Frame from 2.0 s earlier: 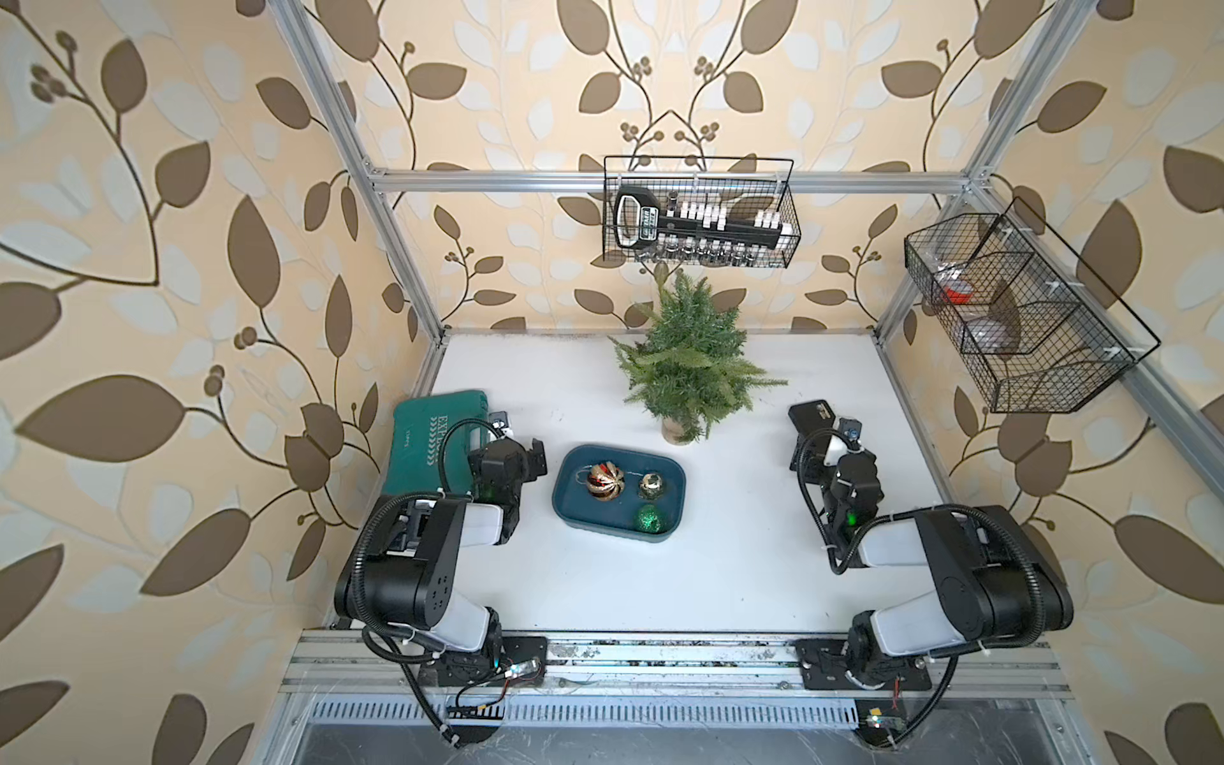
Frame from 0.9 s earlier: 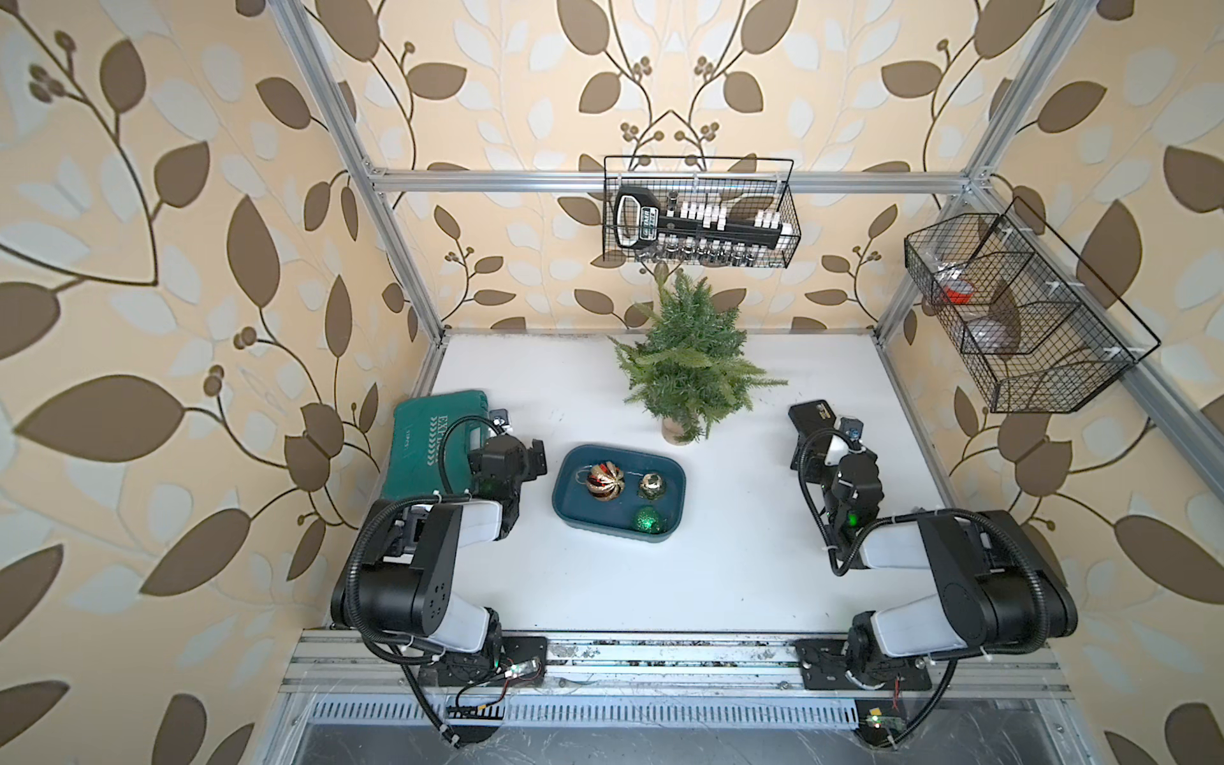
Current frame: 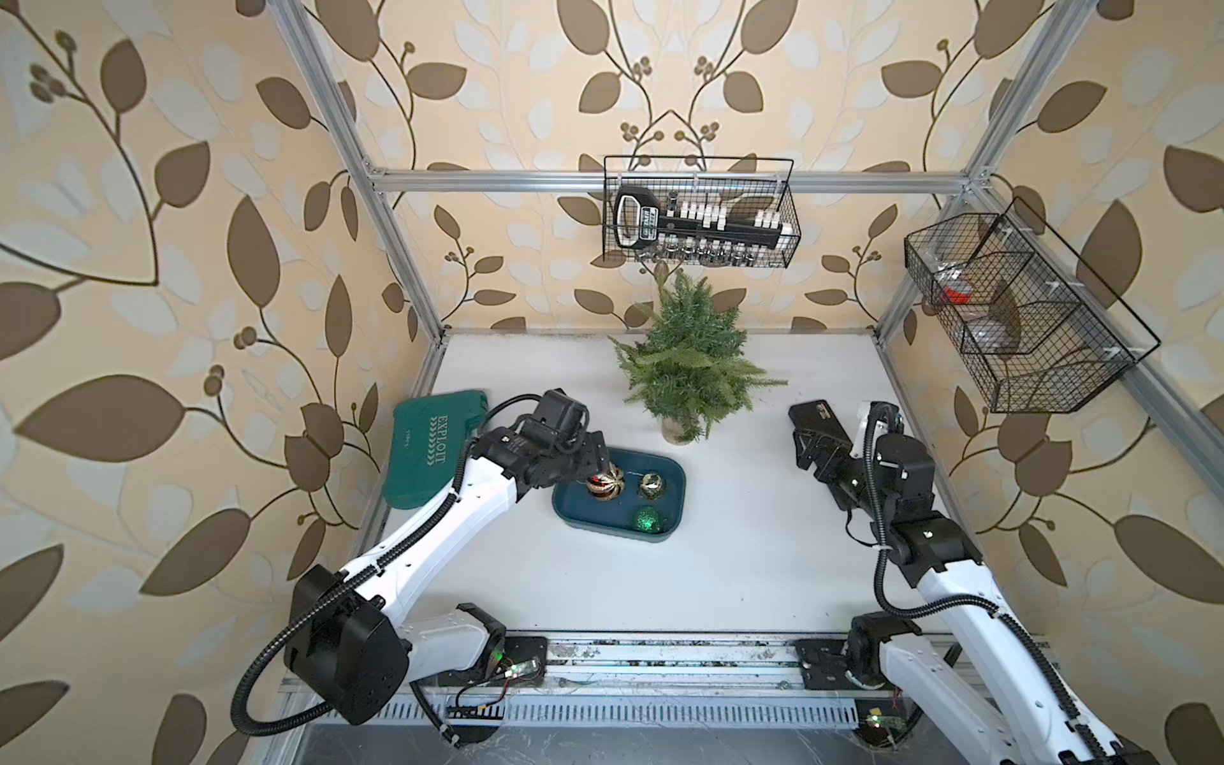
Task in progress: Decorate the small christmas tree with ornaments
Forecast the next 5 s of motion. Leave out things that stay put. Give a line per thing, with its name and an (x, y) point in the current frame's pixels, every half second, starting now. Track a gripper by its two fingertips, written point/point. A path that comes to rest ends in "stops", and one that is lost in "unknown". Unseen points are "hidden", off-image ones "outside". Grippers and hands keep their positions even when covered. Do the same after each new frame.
red and gold striped ornament: (604, 480) (604, 480) (604, 480) (603, 481) (600, 482) (624, 471) (647, 455) (659, 443) (666, 440) (667, 435) (665, 420)
robot's left gripper: (567, 465)/(606, 455) (582, 476)/(623, 473) (587, 475)/(627, 473) (589, 481)/(626, 480) (585, 485)/(621, 483) (605, 459)/(645, 463) (639, 448)/(673, 460) (655, 433)/(684, 448) (664, 430)/(692, 446) (666, 428)/(693, 443) (660, 410)/(687, 420)
robot's right gripper: (797, 432)/(840, 446) (793, 441)/(836, 455) (793, 443)/(835, 457) (793, 443)/(835, 457) (793, 443)/(836, 457) (767, 448)/(798, 450) (722, 443)/(728, 438) (716, 443)/(722, 428) (706, 444)/(708, 432) (704, 428)/(705, 424) (710, 403)/(711, 402)

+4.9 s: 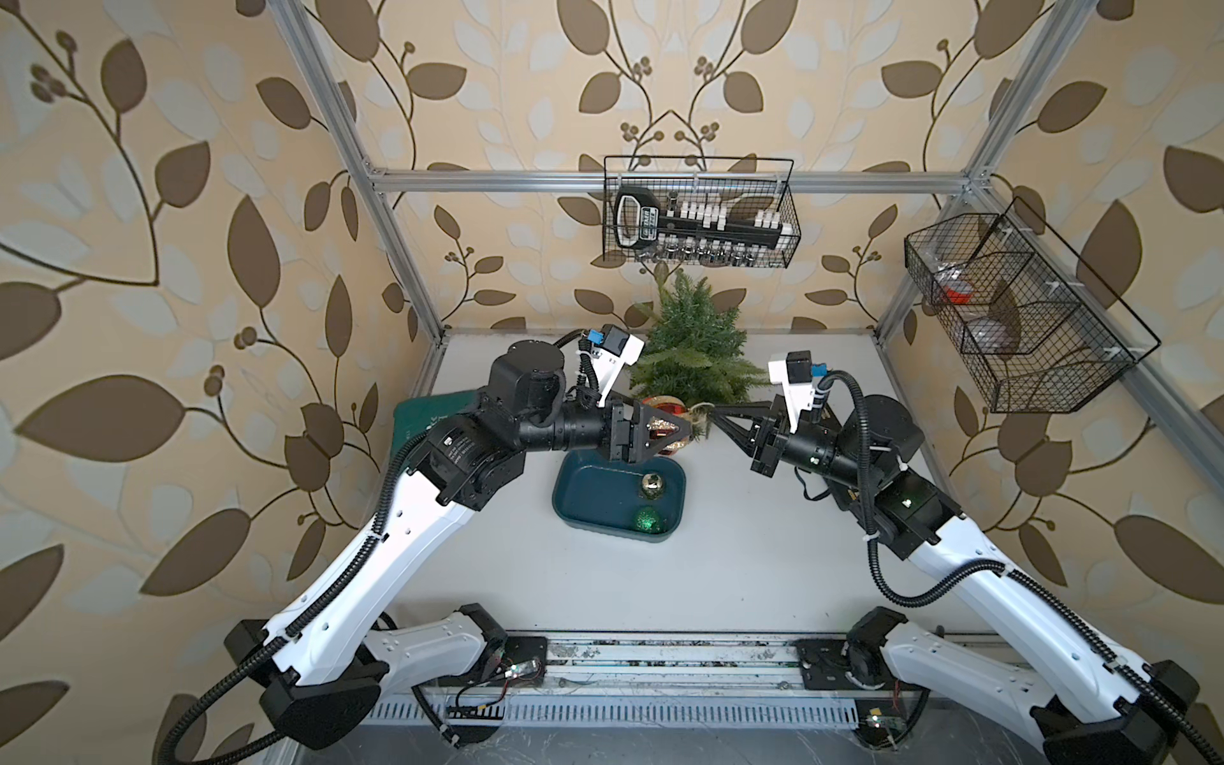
red and gold striped ornament: (664, 425) (671, 404) (671, 384) (668, 376) (663, 376) (674, 412) (669, 405) (681, 409) stops
robot's left gripper: (660, 415)/(687, 426) (667, 397)/(694, 403) (667, 379)/(695, 383) (663, 368)/(690, 370) (658, 368)/(685, 367) (650, 381)/(680, 378) (640, 388)/(673, 385) (613, 416)/(649, 413) (602, 466)/(636, 461) (610, 492)/(642, 484) (625, 490)/(659, 485)
robot's right gripper: (709, 411)/(710, 410) (718, 383)/(718, 382) (719, 366)/(720, 365) (717, 360)/(717, 360) (712, 359)/(713, 359) (706, 361)/(706, 361) (703, 364)/(704, 364) (719, 370)/(732, 363) (754, 399)/(775, 388) (760, 471)/(782, 467) (762, 479)/(785, 477)

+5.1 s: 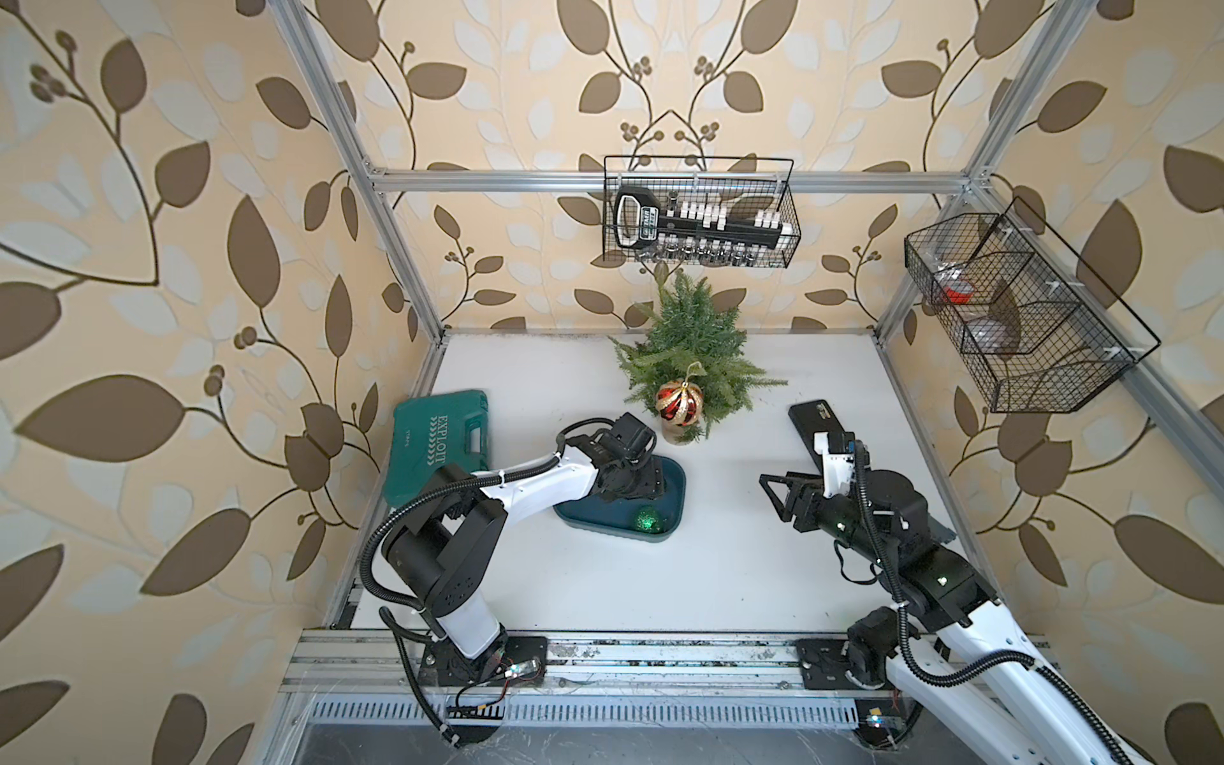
small gold ornament: (652, 484) (650, 484) (640, 479) (629, 458) (630, 405) (650, 330) (670, 286) (673, 279) (677, 272) stops
robot's left gripper: (626, 489)/(661, 484) (632, 487)/(663, 484) (630, 488)/(656, 485) (608, 466)/(636, 464) (610, 417)/(639, 417) (641, 330)/(669, 325) (661, 293)/(684, 282) (664, 289)/(685, 275) (666, 281)/(687, 267) (665, 281)/(687, 266) (658, 276)/(679, 261)
robot's right gripper: (762, 479)/(786, 477) (761, 479)/(785, 478) (761, 479)/(785, 478) (751, 477)/(770, 473) (743, 448)/(754, 438) (720, 369)/(729, 362) (696, 335)/(705, 330) (705, 323)/(715, 317) (713, 333)/(722, 326) stops

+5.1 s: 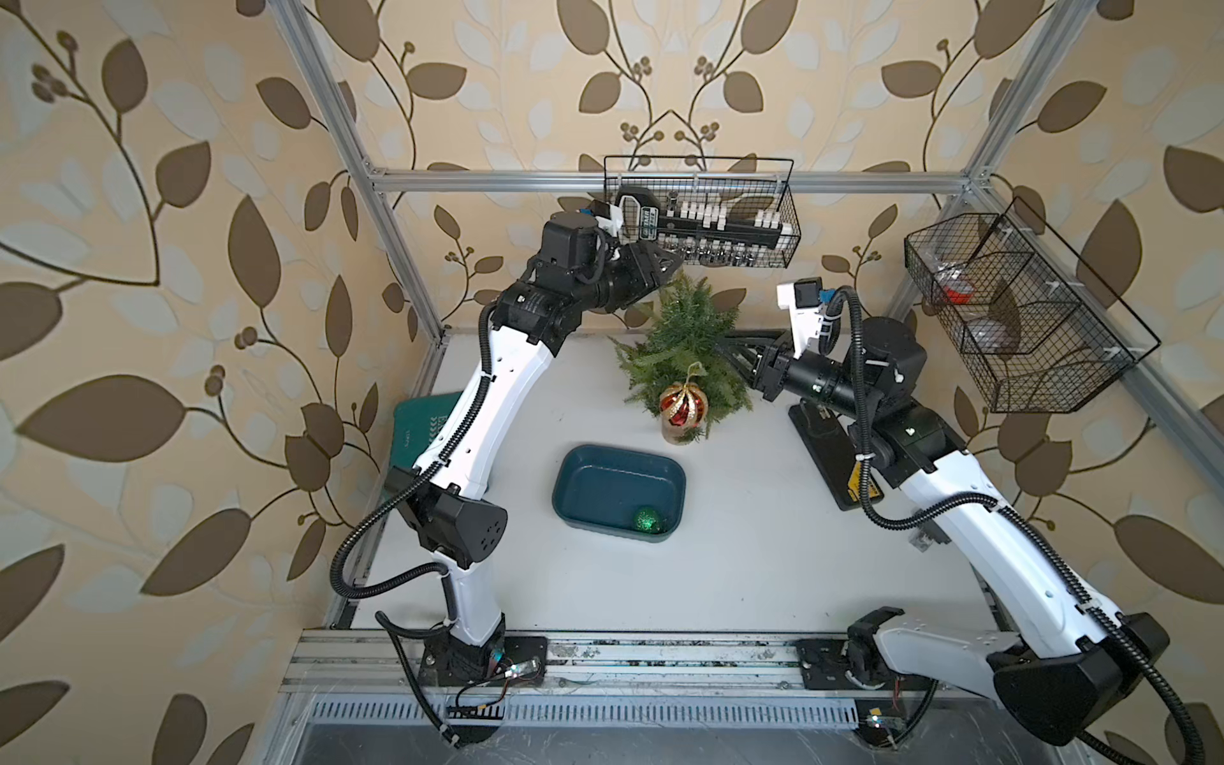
small gold ornament: (667, 266) (649, 280) (639, 289) (639, 302) (638, 315) stops
robot's left gripper: (656, 275)/(677, 261) (641, 295)/(662, 280) (633, 302)/(653, 284) (632, 314)/(649, 290) (627, 321)/(642, 294) (600, 341)/(619, 313) (588, 389)/(614, 366) (592, 461)/(620, 442) (617, 510)/(649, 505) (620, 518)/(655, 518) (623, 519)/(658, 522)
robot's right gripper: (717, 342)/(726, 336) (718, 342)/(726, 336) (718, 340)/(727, 334) (722, 342)/(730, 336) (723, 347)/(732, 341) (735, 368)/(744, 361) (741, 409)/(753, 401) (745, 462)/(757, 456) (744, 492)/(757, 489) stops

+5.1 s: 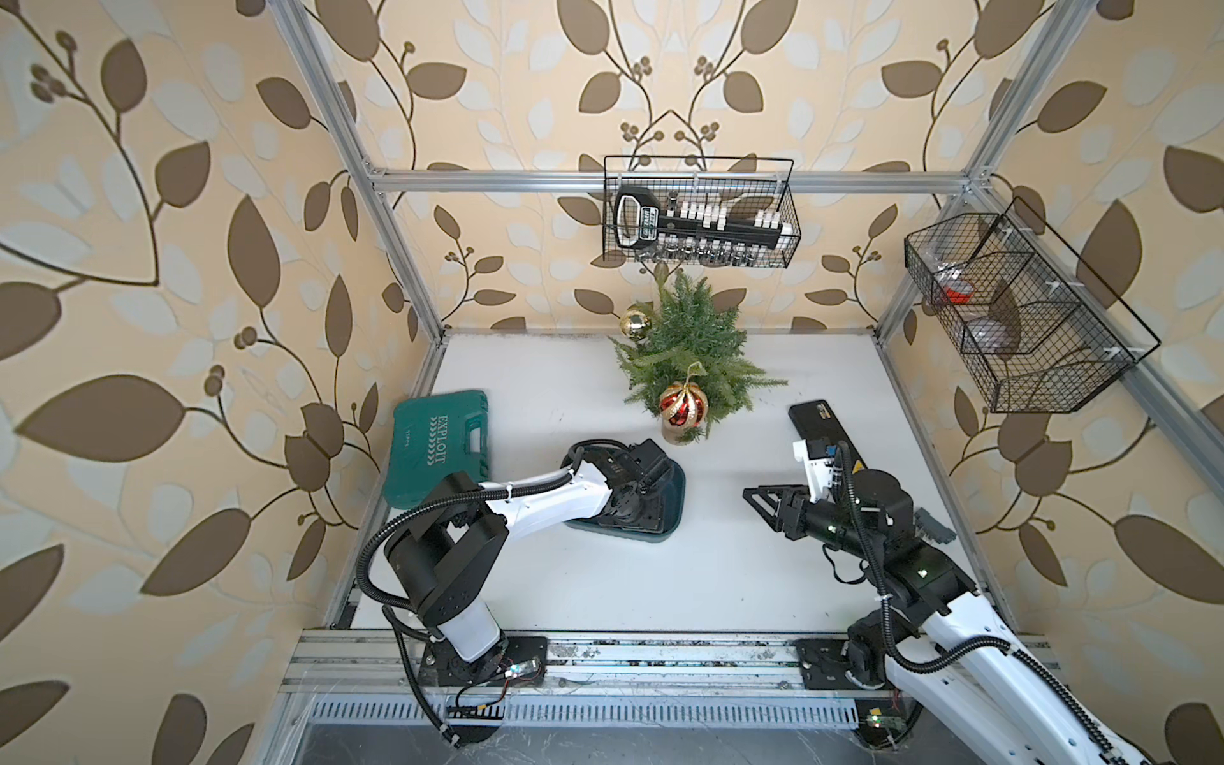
green glitter ornament: hidden hidden (631, 476) (635, 435) (673, 366) (674, 321) (677, 306) (683, 297) (682, 292) stops
robot's left gripper: (623, 519)/(657, 522) (623, 517)/(650, 521) (617, 481)/(646, 486) (616, 435)/(647, 442) (654, 353)/(688, 361) (656, 315)/(688, 317) (668, 294)/(699, 294) (668, 292)/(699, 291) (667, 289)/(697, 287) (659, 286)/(689, 283) (657, 286)/(687, 282)
robot's right gripper: (745, 493)/(758, 491) (747, 491)/(760, 489) (746, 481)/(759, 478) (743, 463)/(751, 457) (749, 400)/(756, 393) (748, 346)/(755, 343) (732, 332)/(740, 328) (722, 318)/(729, 315) (718, 310)/(719, 310) (714, 302)/(716, 301) (709, 304)/(715, 302)

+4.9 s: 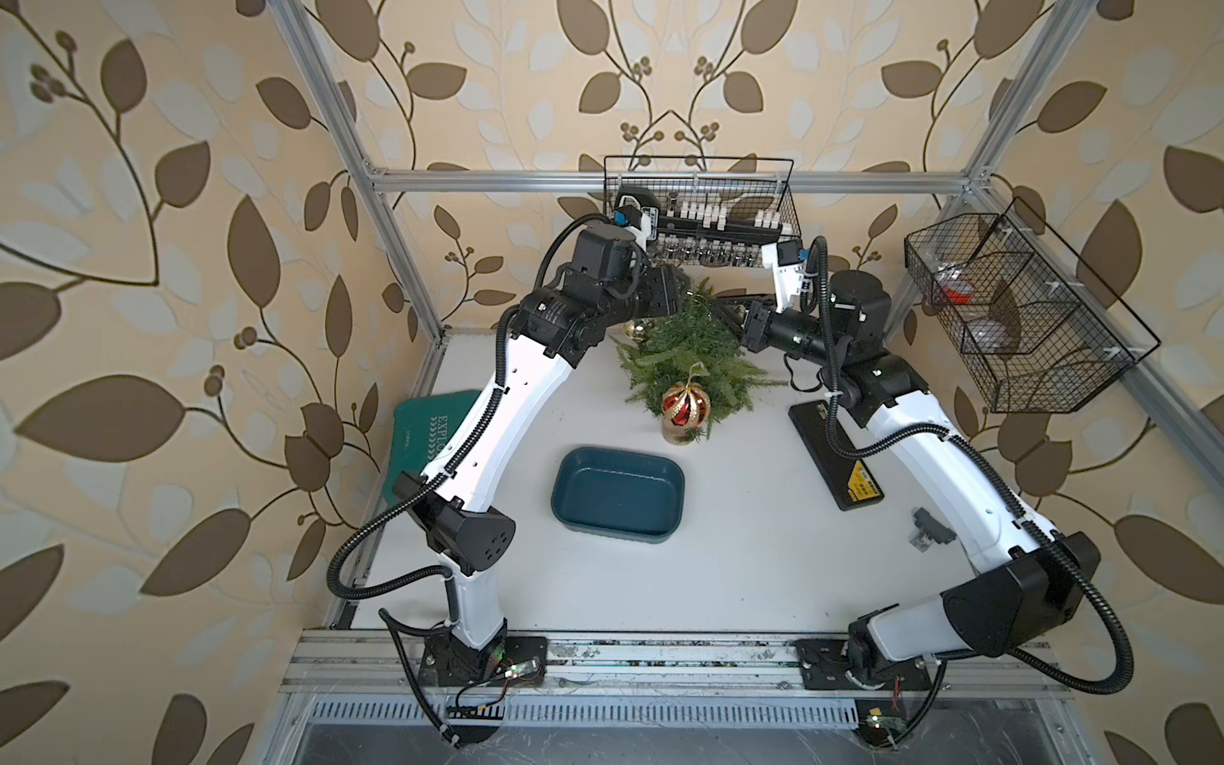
green glitter ornament: (675, 287) (676, 286) (677, 285) (678, 285) (679, 285) (679, 287) (675, 294) (670, 328) stops
robot's left gripper: (658, 286)/(687, 283) (659, 285)/(688, 281) (662, 285)/(690, 281) (663, 286)/(692, 281) (664, 286)/(692, 282) (665, 287)/(694, 282) (661, 297)/(693, 291) (652, 305)/(693, 298) (633, 316)/(676, 309) (618, 339)/(663, 333) (592, 386)/(642, 381)
robot's right gripper: (711, 303)/(717, 301) (709, 306)/(711, 306) (713, 300)/(714, 300) (716, 298)/(716, 297) (718, 295)/(719, 295) (720, 295)/(721, 295) (720, 295)/(721, 295) (719, 295)/(720, 295) (717, 296)/(722, 296) (726, 306)/(743, 305) (731, 365)/(763, 359)

